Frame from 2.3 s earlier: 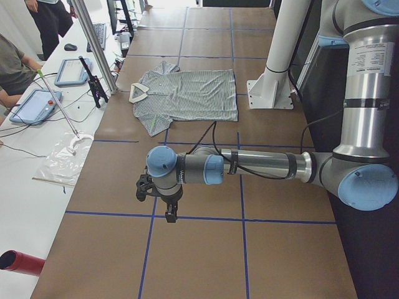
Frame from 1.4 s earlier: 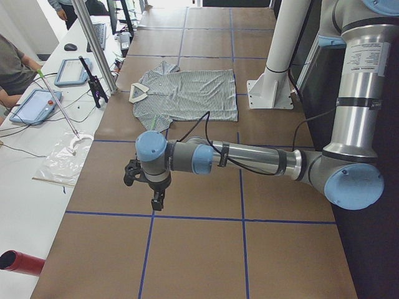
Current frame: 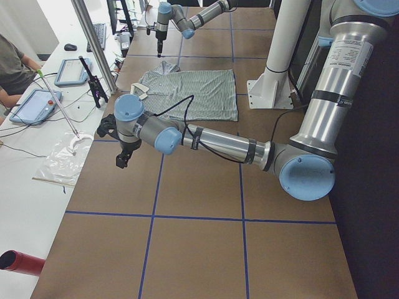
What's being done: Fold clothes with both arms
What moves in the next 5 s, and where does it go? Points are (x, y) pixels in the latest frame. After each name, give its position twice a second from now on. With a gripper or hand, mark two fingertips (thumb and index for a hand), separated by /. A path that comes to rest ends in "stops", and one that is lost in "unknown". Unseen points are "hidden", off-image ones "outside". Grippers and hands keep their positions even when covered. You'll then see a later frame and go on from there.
hand on the left: (22, 100)/(21, 105) (25, 86)/(26, 90) (28, 72)/(31, 75) (33, 69)/(37, 71) (38, 70)/(43, 72) (43, 71)/(48, 73) (43, 72)/(49, 73) (43, 72)/(48, 73) (38, 75)/(43, 77) (33, 78)/(38, 80) (32, 79)/(36, 81)
hand on the right: (41, 69)/(44, 70) (46, 61)/(51, 60) (52, 53)/(58, 49) (55, 49)/(61, 46) (56, 48)/(62, 45) (58, 46)/(63, 44) (58, 46)/(63, 44) (57, 47)/(62, 44) (51, 55)/(55, 53) (44, 62)/(48, 61) (43, 64)/(47, 63)
robot's left gripper: (125, 165)/(137, 148) (125, 164)/(137, 147) (125, 163)/(137, 146) (125, 163)/(136, 146) (124, 163)/(136, 145) (124, 163)/(136, 145) (124, 163)/(135, 146) (124, 159)/(135, 142) (134, 138)/(139, 122) (143, 132)/(144, 118) (152, 136)/(152, 123)
robot's right gripper: (160, 59)/(159, 53) (162, 65)/(162, 59) (164, 67)/(164, 61) (164, 67)/(164, 63) (162, 65)/(162, 65) (161, 71)/(161, 71) (158, 81)/(158, 81) (156, 82)/(156, 76) (159, 71)/(160, 65) (168, 61)/(169, 55) (168, 60)/(170, 54)

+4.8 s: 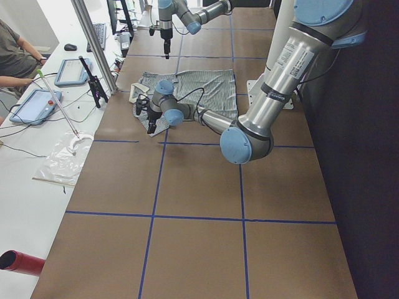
robot's left gripper: (149, 133)/(149, 121) (153, 138)/(153, 126) (154, 140)/(153, 128) (153, 138)/(153, 128) (152, 129)/(152, 128) (152, 110)/(152, 110) (154, 99)/(154, 99) (153, 97)/(152, 94) (159, 97)/(157, 85) (175, 99)/(176, 87) (183, 95)/(185, 82)
robot's right gripper: (168, 60)/(169, 54) (168, 60)/(170, 54) (168, 60)/(170, 54) (168, 60)/(170, 54) (168, 60)/(170, 54) (169, 61)/(171, 55) (170, 61)/(171, 55) (170, 61)/(171, 55) (172, 60)/(174, 54) (198, 63)/(199, 57) (219, 72)/(220, 66)

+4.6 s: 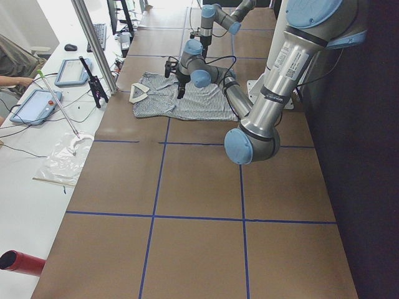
robot's left gripper: (178, 98)/(180, 86) (183, 95)/(185, 82) (184, 93)/(185, 79) (184, 92)/(185, 79) (184, 93)/(185, 79) (190, 101)/(189, 87) (225, 118)/(219, 106) (242, 123)/(235, 114) (239, 124)/(233, 115) stops
robot's right gripper: (204, 65)/(205, 59) (221, 73)/(222, 67) (225, 74)/(226, 67) (227, 74)/(228, 69) (228, 72)/(228, 72) (229, 70)/(229, 70) (228, 69)/(228, 69) stops

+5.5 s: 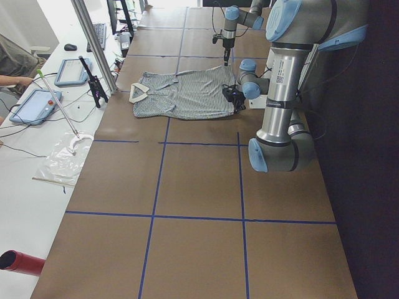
striped polo shirt: (185, 93) (192, 92) (199, 90) (197, 90) (189, 92) (181, 93) (178, 93) stops
robot's left gripper: (235, 113)/(235, 113) (235, 107)/(235, 107) (248, 98)/(248, 98) (245, 95)/(245, 95) (210, 94)/(210, 94) (181, 108)/(181, 108) (172, 108)/(172, 107) (164, 109)/(164, 109) (161, 110)/(161, 110) stops
robot's right gripper: (226, 67)/(226, 67) (229, 61)/(229, 61) (240, 52)/(240, 52) (229, 50)/(229, 50) (197, 53)/(197, 53) (175, 56)/(175, 56) (165, 61)/(165, 61) (163, 63)/(163, 63) (161, 63)/(161, 63) stops

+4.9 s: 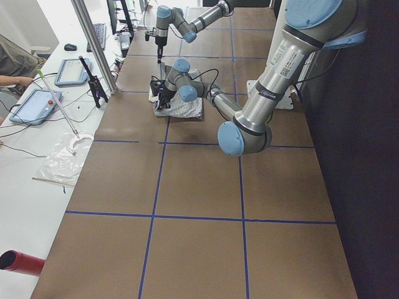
striped polo shirt: (177, 93) (177, 94) (177, 94) (176, 95) (176, 95) (176, 95) (176, 95) (182, 93) (197, 87) (212, 82) (220, 79)
robot's left gripper: (160, 109)/(160, 109) (160, 109)/(160, 108) (161, 111)/(158, 102) (162, 110)/(159, 98) (163, 106)/(159, 93) (163, 105)/(160, 92) (163, 105)/(160, 92) (163, 105)/(160, 93) (164, 103)/(161, 90) (167, 103)/(164, 90) (177, 100)/(173, 87)
robot's right gripper: (160, 64)/(160, 64) (160, 65)/(160, 64) (160, 66)/(161, 61) (179, 70)/(180, 66) (192, 73)/(194, 68) (195, 75)/(197, 70) (197, 76)/(198, 72) (198, 74)/(198, 74) (212, 70)/(212, 70) (239, 64)/(239, 64) (249, 61)/(248, 59)

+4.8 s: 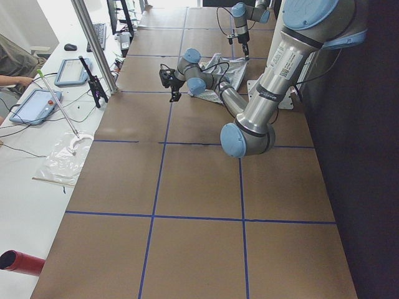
striped polo shirt: (220, 79) (220, 80) (219, 80) (219, 80) (219, 80) (215, 83) (207, 86) (199, 90) (193, 93) (188, 96) (188, 96)
robot's left gripper: (171, 102)/(167, 89) (192, 98)/(187, 85) (226, 100)/(219, 90) (229, 107)/(221, 99) (227, 106)/(224, 103) (219, 104)/(219, 103) (195, 105)/(194, 104) (170, 103)/(170, 103) (153, 101)/(153, 101) (149, 104)/(148, 98) (153, 108)/(153, 96)
robot's right gripper: (248, 61)/(248, 61) (239, 60)/(239, 57) (221, 54)/(221, 51) (215, 53)/(216, 51) (213, 51)/(214, 49) (213, 50)/(213, 49) (212, 50)/(213, 48) (210, 49)/(211, 47) (209, 50)/(210, 48) (208, 50)/(209, 48) (206, 58)/(207, 55)

